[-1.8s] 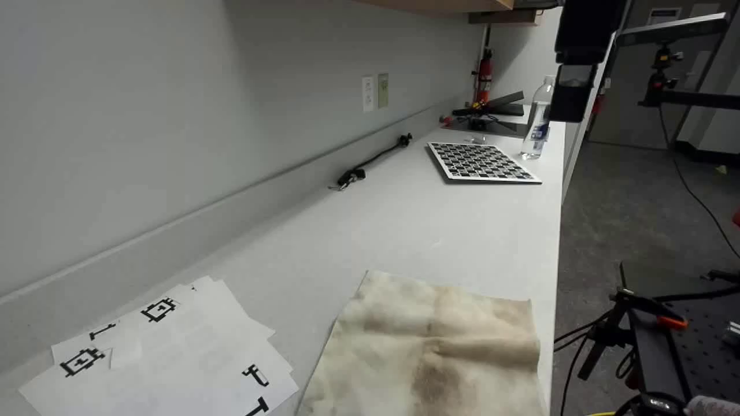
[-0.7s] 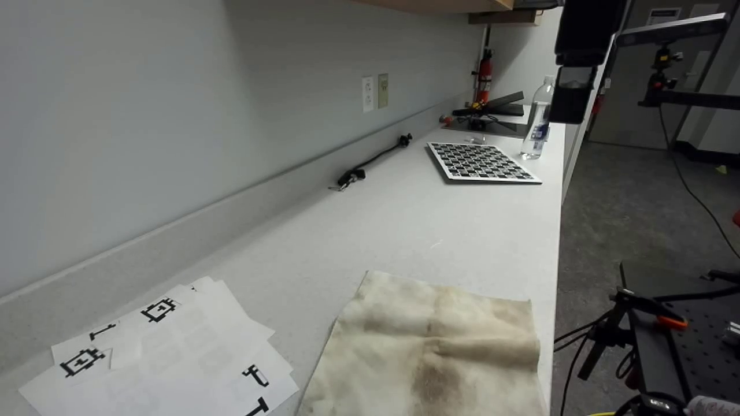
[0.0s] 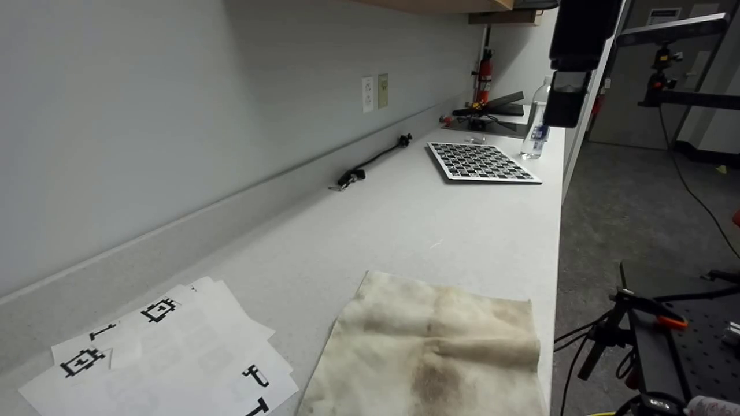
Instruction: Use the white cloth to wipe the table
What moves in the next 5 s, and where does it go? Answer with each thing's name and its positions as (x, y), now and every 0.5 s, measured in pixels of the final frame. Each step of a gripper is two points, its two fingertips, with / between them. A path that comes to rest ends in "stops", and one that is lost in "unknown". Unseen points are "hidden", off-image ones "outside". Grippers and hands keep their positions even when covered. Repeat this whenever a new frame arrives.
gripper: (567, 103)/(556, 122) (527, 139)/(512, 164) (493, 218)/(478, 259) (486, 266)/(472, 313) (487, 268)/(473, 315) (513, 288)/(495, 335) (517, 319)/(485, 354) (540, 340)/(499, 367) (560, 350)/(517, 377) (545, 352)/(494, 369) (527, 346)/(477, 358)

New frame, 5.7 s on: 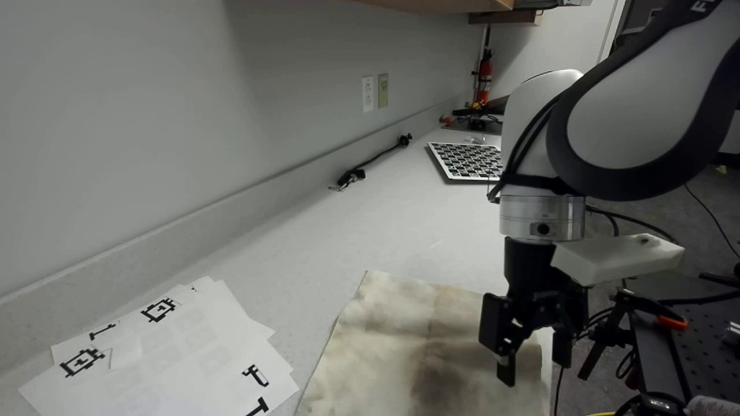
stained white cloth: (430, 363) (428, 363) (421, 362) (411, 361) (390, 359) (373, 357) (377, 350) (405, 330) (431, 302) (438, 286) (438, 280)
gripper: (559, 363)/(509, 381) (550, 353)/(502, 371) (534, 346)/(486, 361) (522, 346)/(474, 360) (492, 347)/(460, 354) (459, 333)/(456, 334) (452, 310)/(450, 310) (462, 259)/(461, 259) (470, 206)/(469, 207) (463, 199)/(462, 200) (461, 184)/(460, 185)

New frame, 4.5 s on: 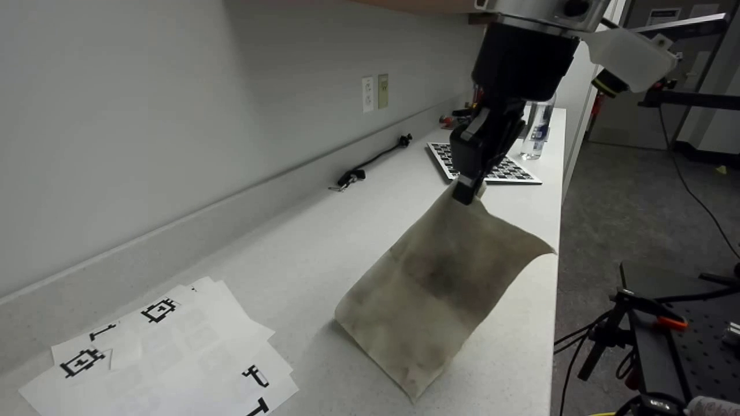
stained white cloth: (438, 285) (438, 282) (434, 310) (416, 335) (408, 340) (402, 343) (398, 340) (399, 312) (407, 283) (419, 264) (399, 307)
gripper: (462, 197)/(461, 198) (461, 183)/(460, 184) (466, 217)/(465, 218) (457, 273)/(457, 275) (417, 296)/(416, 297) (395, 330)/(394, 331) (389, 335)/(388, 337) (387, 313)/(386, 314) (407, 267)/(406, 268) (420, 254)/(419, 254) (395, 288)/(395, 289)

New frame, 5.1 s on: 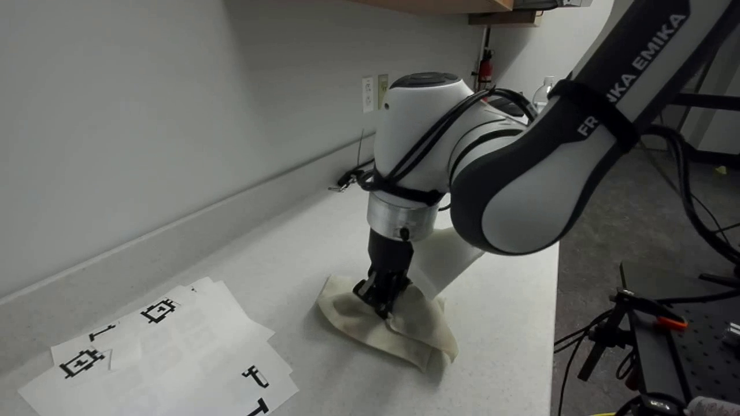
stained white cloth: (391, 322) (379, 330) (383, 311) (408, 264) (423, 252) (414, 263) (395, 293) (376, 325) (385, 304) (409, 264) (417, 269)
gripper: (384, 310)/(383, 311) (360, 360)/(359, 361) (377, 297)/(376, 298) (405, 258)/(404, 258) (426, 244)/(425, 244) (426, 245)/(425, 245) (388, 282)/(387, 283) (367, 324)/(366, 325) (377, 295)/(376, 296) (409, 253)/(409, 254) (429, 248)/(428, 249)

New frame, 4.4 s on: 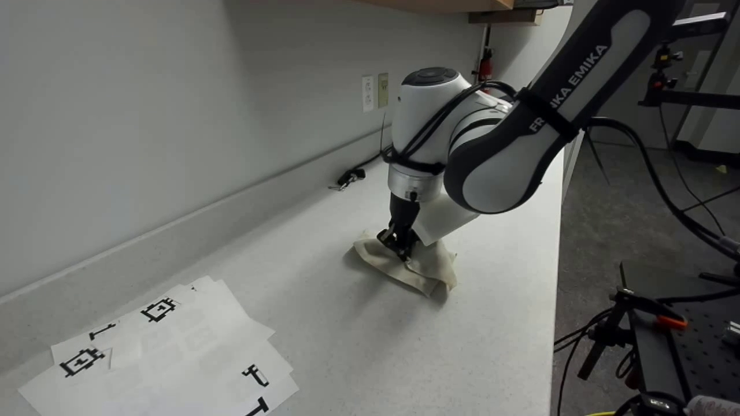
stained white cloth: (407, 263) (416, 268) (421, 282) (408, 342) (422, 358) (423, 351) (423, 344) (423, 340) (428, 333) stops
gripper: (403, 258)/(402, 258) (427, 247)/(426, 247) (414, 272)/(413, 272) (396, 340)/(395, 341) (414, 345)/(413, 347) (426, 310)/(425, 311) (424, 281)/(423, 283) (427, 262)/(416, 287) (450, 227)/(428, 273) (466, 206)/(443, 250) (481, 195)/(457, 243)

